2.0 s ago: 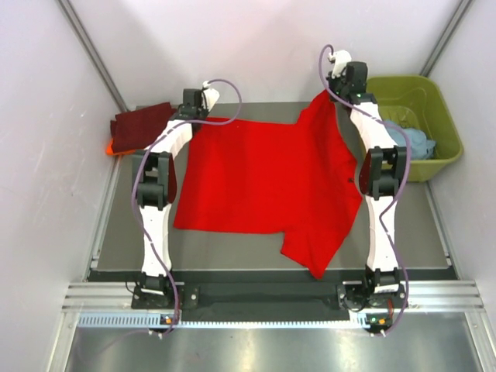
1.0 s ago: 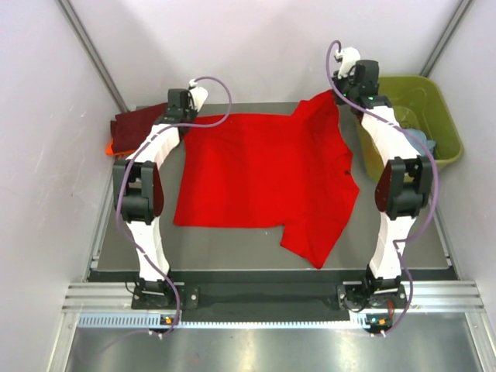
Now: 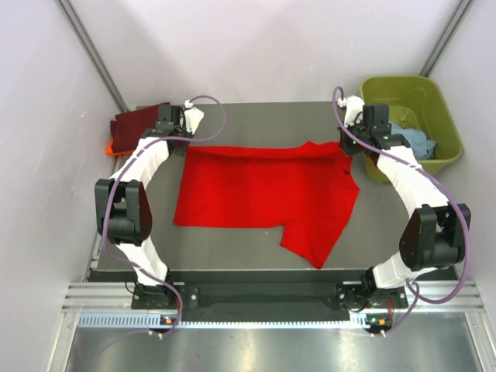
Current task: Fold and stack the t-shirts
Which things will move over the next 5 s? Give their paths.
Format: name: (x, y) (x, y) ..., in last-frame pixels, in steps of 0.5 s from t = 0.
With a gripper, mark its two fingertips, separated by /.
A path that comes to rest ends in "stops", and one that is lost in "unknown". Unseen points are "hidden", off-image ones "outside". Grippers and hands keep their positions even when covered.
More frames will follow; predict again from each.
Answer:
robot's left gripper: (180, 149)/(180, 149) (182, 161)/(182, 161) (186, 175)/(186, 175) (183, 167)/(189, 169) (201, 165)/(207, 166) (203, 169)/(209, 169) (204, 169)/(210, 169) (206, 171)/(211, 170) (206, 170)/(212, 170) (203, 170)/(209, 170) (202, 165)/(208, 165)
robot's right gripper: (340, 146)/(341, 146) (344, 153)/(344, 153) (340, 166)/(340, 166) (331, 165)/(342, 161) (311, 162)/(320, 158) (301, 161)/(310, 157) (304, 172)/(310, 170) (303, 178)/(306, 176) (303, 185)/(310, 182) (315, 164)/(328, 165) (316, 157)/(328, 161)

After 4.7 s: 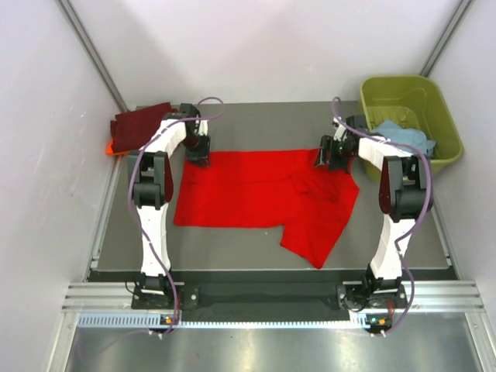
bright red t-shirt: (272, 196) (273, 191) (273, 185) (271, 180) (271, 176) stops
robot's left gripper: (203, 168)/(208, 167) (202, 164)/(208, 164) (203, 153)/(209, 154) (202, 147)/(210, 148) (199, 140)/(208, 141) (182, 143)/(195, 144) (181, 157)/(194, 156) (182, 157)/(195, 156) (182, 158)/(195, 157) (163, 184)/(175, 180) (164, 210)/(176, 203)
robot's right gripper: (315, 167)/(328, 170) (315, 150)/(327, 154) (313, 143)/(324, 147) (313, 141)/(325, 145) (311, 134)/(325, 137) (313, 165)/(326, 149) (321, 231)/(325, 210) (320, 248)/(320, 227) (320, 241)/(320, 225) (323, 233)/(323, 232) (320, 221)/(320, 221)

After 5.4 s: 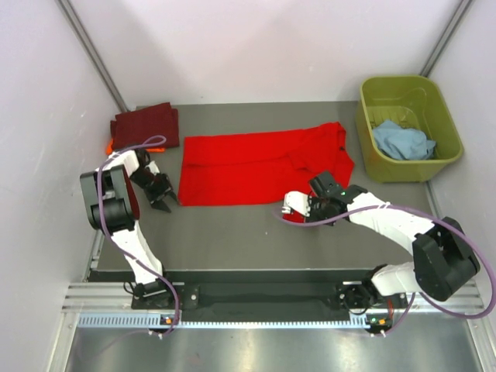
bright red t-shirt: (270, 172) (270, 171) (269, 168) (268, 161) (268, 156) stops
robot's left gripper: (171, 210)/(180, 204) (180, 202)/(180, 202) (178, 193)/(178, 193) (177, 173)/(177, 173) (184, 161)/(184, 161) (182, 158)/(182, 158) (181, 155)/(181, 155) (175, 157)/(185, 152) (202, 149)/(211, 145) (210, 167)/(217, 162) (210, 167)/(217, 162)
robot's right gripper: (322, 218)/(322, 218) (323, 216)/(323, 215) (330, 195)/(330, 195) (330, 159)/(330, 159) (330, 132)/(330, 132) (324, 127)/(324, 126) (323, 126)/(323, 126) (320, 128)/(330, 118) (298, 137)/(310, 127) (291, 160)/(301, 151) (296, 159)/(303, 153)

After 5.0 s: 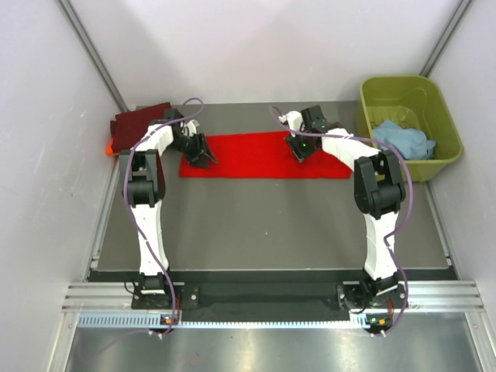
robot's left gripper: (210, 167)/(217, 162) (211, 167)/(217, 162) (211, 168)/(217, 163) (207, 166)/(216, 161) (183, 156)/(196, 153) (186, 161)/(186, 161) (187, 164)/(187, 164) (196, 183)/(196, 183) (202, 200)/(202, 200) (187, 178)/(191, 178) (185, 167)/(192, 166)
robot's right gripper: (296, 159)/(303, 153) (299, 143)/(299, 143) (288, 139)/(297, 131) (306, 137)/(323, 134) (320, 153)/(336, 157) (327, 157)/(333, 159) (332, 154)/(332, 154) (326, 139)/(327, 139) (321, 130)/(322, 131) (319, 130)/(333, 133) (326, 154)/(340, 158)

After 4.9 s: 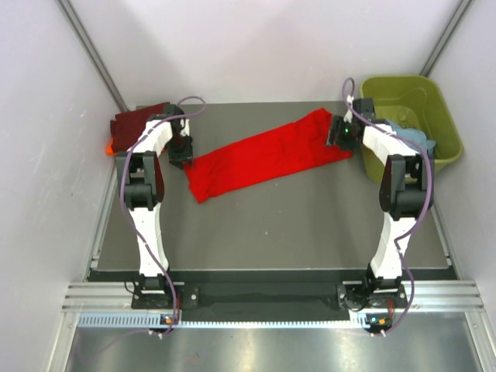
bright red t-shirt: (272, 155) (271, 156) (269, 158) (264, 161) (259, 164) stops
robot's left gripper: (184, 169)/(193, 168) (189, 168)/(189, 168) (186, 171)/(186, 171) (187, 193)/(187, 193) (198, 205)/(198, 205) (180, 203)/(195, 203) (187, 194)/(199, 194) (187, 197)/(198, 196) (186, 206)/(196, 204) stops
robot's right gripper: (326, 146)/(340, 149) (328, 168)/(343, 172) (330, 156)/(334, 158) (328, 140)/(329, 140) (312, 131)/(322, 134) (302, 146)/(315, 152) (255, 188)/(266, 196) (230, 219)/(242, 223) (222, 230)/(233, 232) (222, 230)/(232, 233) (227, 229)/(227, 229)

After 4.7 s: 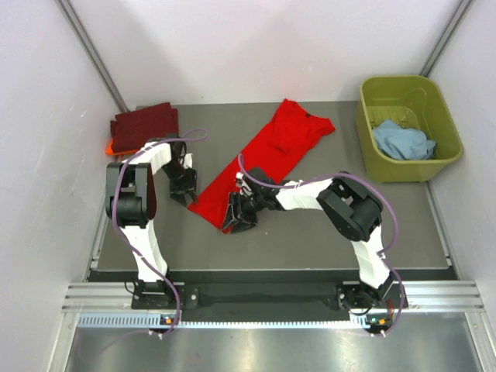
bright red t-shirt: (259, 164) (259, 166) (262, 168) (266, 170) (270, 173) (272, 174) (278, 180) (283, 182) (282, 171) (280, 161) (280, 159)
robot's left gripper: (187, 205)/(197, 203) (187, 205)/(197, 204) (192, 209)/(201, 207) (211, 224)/(220, 223) (214, 229)/(223, 228) (221, 231)/(221, 231) (237, 246)/(237, 246) (257, 249)/(257, 249) (255, 223)/(255, 223) (251, 174)/(251, 174) (251, 160)/(251, 160)
robot's right gripper: (222, 228)/(231, 231) (228, 230)/(228, 230) (252, 237)/(253, 237) (266, 243)/(266, 243) (268, 240)/(268, 240) (272, 239)/(272, 239) (289, 244)/(289, 244) (306, 239)/(306, 239) (303, 206)/(303, 206) (301, 190)/(301, 190) (300, 175)/(300, 175)

